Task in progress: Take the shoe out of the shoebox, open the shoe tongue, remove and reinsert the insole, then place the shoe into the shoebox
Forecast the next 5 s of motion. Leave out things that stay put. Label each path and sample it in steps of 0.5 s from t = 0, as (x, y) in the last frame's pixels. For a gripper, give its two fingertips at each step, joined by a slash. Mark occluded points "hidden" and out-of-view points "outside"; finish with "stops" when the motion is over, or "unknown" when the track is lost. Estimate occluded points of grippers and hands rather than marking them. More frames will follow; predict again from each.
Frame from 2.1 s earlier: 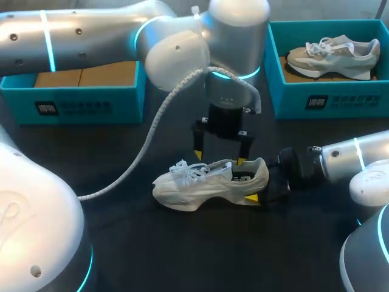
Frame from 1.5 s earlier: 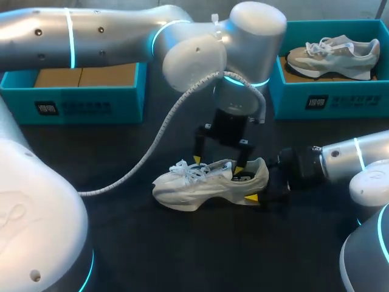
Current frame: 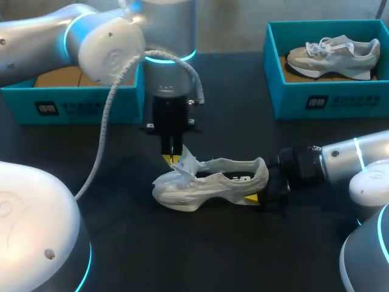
robot's left gripper: (171, 162)/(173, 162) (162, 174)/(163, 174) (158, 185)/(160, 185) (152, 193)/(163, 192) (147, 180)/(179, 179) (165, 149)/(184, 153) (194, 138)/(195, 138) (200, 137)/(200, 137) (211, 141)/(211, 141) (219, 146)/(219, 146) (227, 149)/(227, 149)

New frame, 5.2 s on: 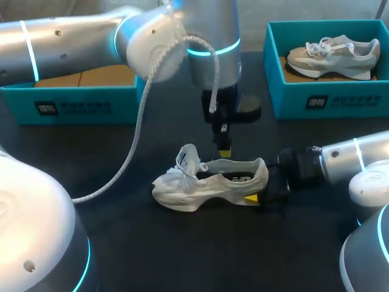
robot's left gripper: (226, 156)/(226, 157) (235, 169)/(234, 169) (234, 177)/(234, 177) (232, 183)/(232, 183) (231, 183)/(228, 190) (233, 182)/(230, 190) (231, 183)/(229, 193) (230, 189)/(229, 191) (229, 188)/(229, 189) (226, 182)/(226, 183) (221, 175)/(221, 176)

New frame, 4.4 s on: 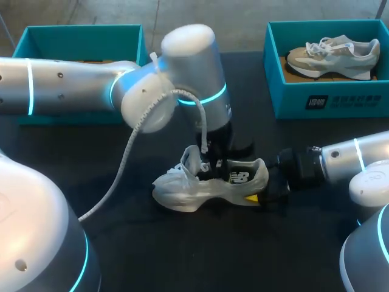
blue and black insole: (213, 181) (212, 179) (212, 177) (213, 175) (219, 175) stops
robot's left gripper: (227, 185)/(227, 185) (222, 176)/(222, 177) (218, 171)/(218, 171) (224, 167)/(224, 167) (235, 171)/(235, 171) (237, 162)/(232, 172) (234, 163)/(227, 177) (238, 172)/(234, 179) (235, 171)/(234, 172) (217, 160)/(217, 160) (198, 151)/(198, 152)

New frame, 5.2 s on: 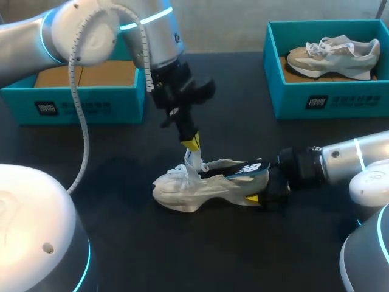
robot's left gripper: (195, 149)/(194, 149) (199, 149)/(199, 150) (214, 165)/(214, 165) (227, 176)/(227, 176) (229, 176)/(229, 177) (230, 175)/(230, 176) (234, 176)/(234, 177) (238, 174)/(238, 175) (241, 169)/(240, 186) (240, 169)/(240, 182) (243, 169)/(242, 182)

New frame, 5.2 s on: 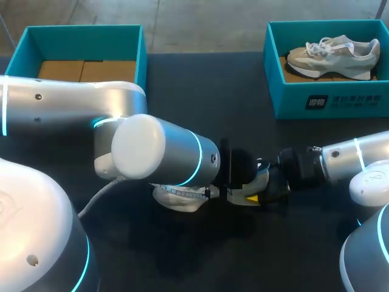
blue and black insole: (221, 175) (221, 175) (222, 174) (229, 170) (244, 158) (250, 151) (253, 140) (253, 125) (254, 105) (250, 90) (247, 90)
robot's left gripper: (243, 169)/(243, 181) (240, 168)/(241, 178) (240, 173)/(240, 176) (248, 163)/(249, 165) (264, 147)/(264, 149) (271, 142)/(271, 144) (276, 130)/(276, 132) (274, 113)/(273, 115) (273, 87)/(272, 89) (263, 70)/(263, 72) (259, 73)/(259, 75)

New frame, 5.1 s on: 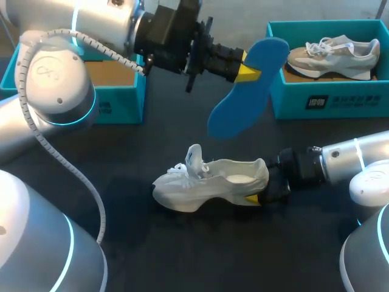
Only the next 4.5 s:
blue and black insole: (247, 91) (247, 91) (240, 96) (233, 102) (224, 110) (210, 125) (210, 131) stops
robot's left gripper: (259, 73)/(259, 75) (259, 73)/(259, 75) (257, 54)/(257, 56) (246, 59)/(246, 59) (222, 75)/(222, 75) (208, 87)/(207, 87) (208, 92)/(207, 92) stops

